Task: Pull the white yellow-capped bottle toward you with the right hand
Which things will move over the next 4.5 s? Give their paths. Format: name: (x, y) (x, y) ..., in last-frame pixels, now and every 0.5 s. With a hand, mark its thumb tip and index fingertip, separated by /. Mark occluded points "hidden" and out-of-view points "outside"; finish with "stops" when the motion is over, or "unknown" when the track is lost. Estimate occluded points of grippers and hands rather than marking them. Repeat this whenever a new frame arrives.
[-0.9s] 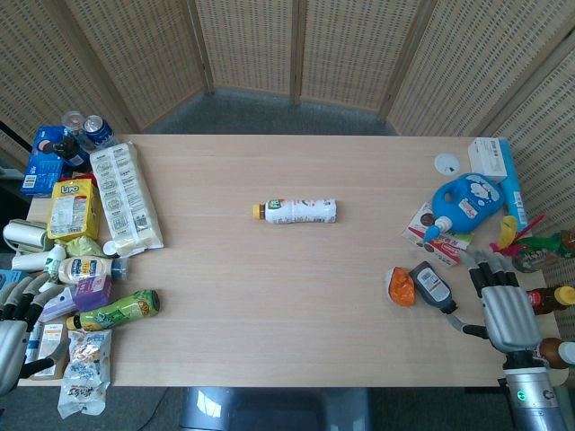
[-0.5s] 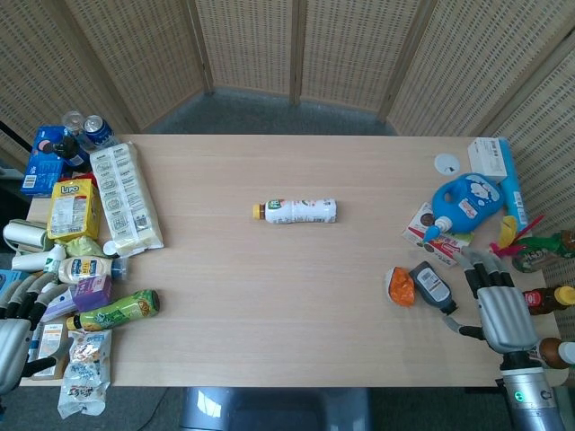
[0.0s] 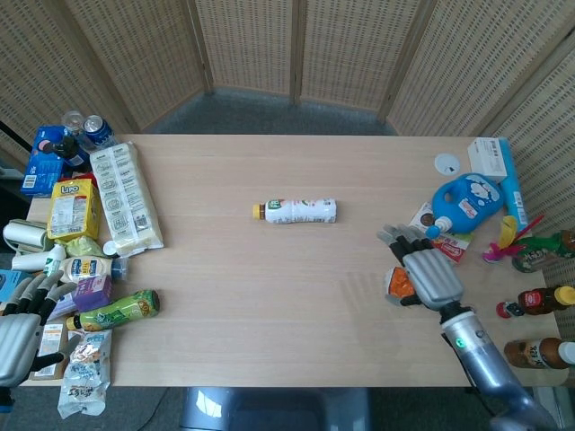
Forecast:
white yellow-capped bottle: (296, 211) (296, 211) (296, 211) (296, 210) (300, 227) (305, 247) (311, 267) (313, 274) (311, 272) (306, 268)
left robot hand: (79, 336)/(75, 285) (86, 334)/(84, 283) (86, 336)/(84, 285) (81, 338)/(79, 286) (88, 335)/(87, 284) (83, 338)/(80, 287) (77, 341)/(75, 287) (70, 342)/(66, 288) (65, 342)/(59, 290) (64, 342)/(57, 289)
right robot hand: (387, 297)/(379, 234) (339, 262)/(323, 207) (315, 251)/(299, 201) (303, 249)/(285, 200) (310, 266)/(289, 217) (318, 271)/(298, 221) (325, 278)/(307, 229) (326, 284)/(313, 245) (323, 285)/(314, 255) (320, 281)/(313, 254)

